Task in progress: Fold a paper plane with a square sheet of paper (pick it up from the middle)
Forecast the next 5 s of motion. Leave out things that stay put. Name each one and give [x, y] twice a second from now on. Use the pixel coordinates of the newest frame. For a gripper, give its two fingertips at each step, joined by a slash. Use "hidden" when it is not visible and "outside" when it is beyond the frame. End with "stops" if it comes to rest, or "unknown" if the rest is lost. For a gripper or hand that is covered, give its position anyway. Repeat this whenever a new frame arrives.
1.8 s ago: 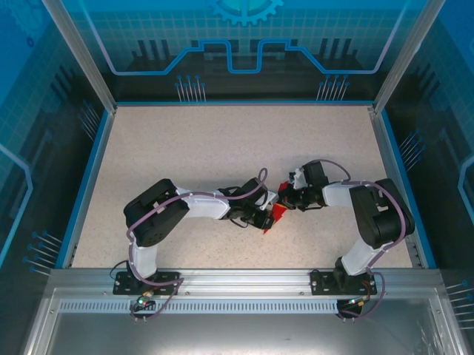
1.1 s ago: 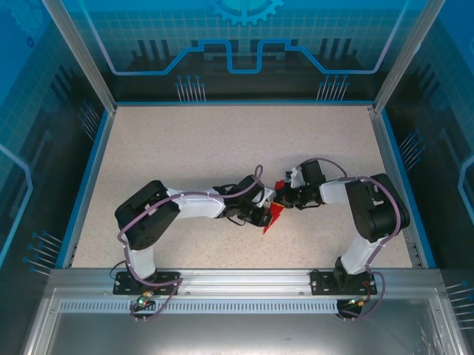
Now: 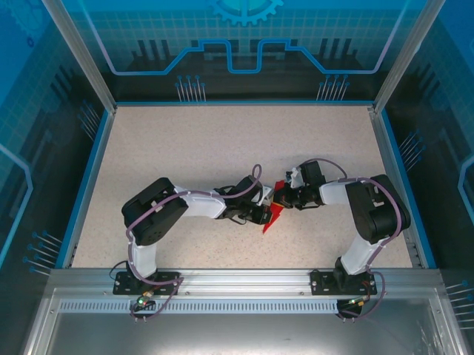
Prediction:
red folded paper plane: [276, 203] [276, 202] [276, 200] [277, 198] [276, 198] [274, 200] [271, 203] [270, 203] [270, 202] stops
robot's left gripper: [269, 219]/[269, 219] [268, 218]/[268, 218] [266, 215]/[266, 215] [266, 214]/[266, 214] [264, 215]/[264, 215] [264, 216]/[264, 216] [257, 216]/[262, 218] [250, 216]/[258, 219] [251, 219]/[256, 221] stops
robot's right gripper: [273, 201]/[273, 201] [273, 199]/[273, 199] [273, 194]/[273, 194] [281, 181]/[281, 181] [282, 177]/[282, 177] [292, 166]/[292, 166] [283, 202]/[286, 203] [271, 206]/[277, 209] [267, 208]/[273, 212] [266, 210]/[271, 214] [263, 210]/[268, 214]

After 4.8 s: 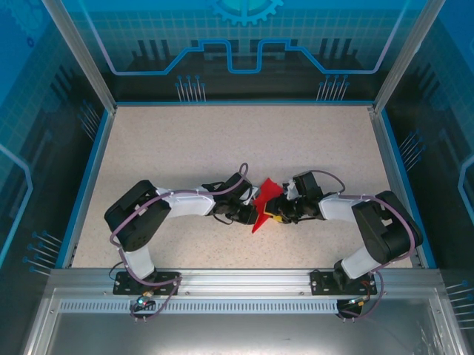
red folded paper plane: [267, 201] [266, 201] [266, 201] [265, 201] [264, 202] [270, 205] [275, 209] stops
robot's left gripper: [254, 219]/[255, 220] [253, 219]/[255, 219] [253, 216]/[255, 217] [251, 214]/[256, 215] [247, 214]/[253, 216] [244, 212]/[250, 214] [235, 211]/[241, 212] stops
robot's right gripper: [264, 211]/[270, 215] [262, 210]/[267, 215] [262, 208]/[268, 213] [261, 208]/[267, 212] [261, 209]/[264, 211] [267, 210]/[268, 210] [281, 208]/[282, 208] [279, 217]/[282, 217] [275, 218]/[280, 216] stops

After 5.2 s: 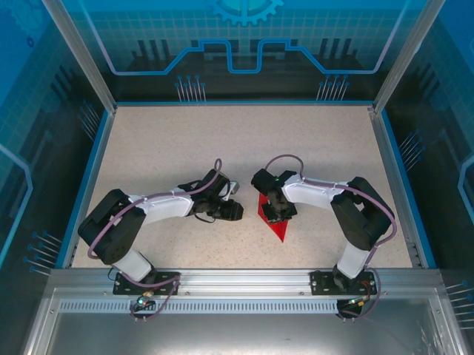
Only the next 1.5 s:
robot's left gripper: [233, 215]/[241, 216] [230, 206]/[239, 208] [183, 175]/[209, 179] [154, 174]/[179, 171]
robot's right gripper: [275, 221]/[281, 219] [271, 212]/[280, 210] [286, 186]/[307, 181] [309, 172]/[334, 171]

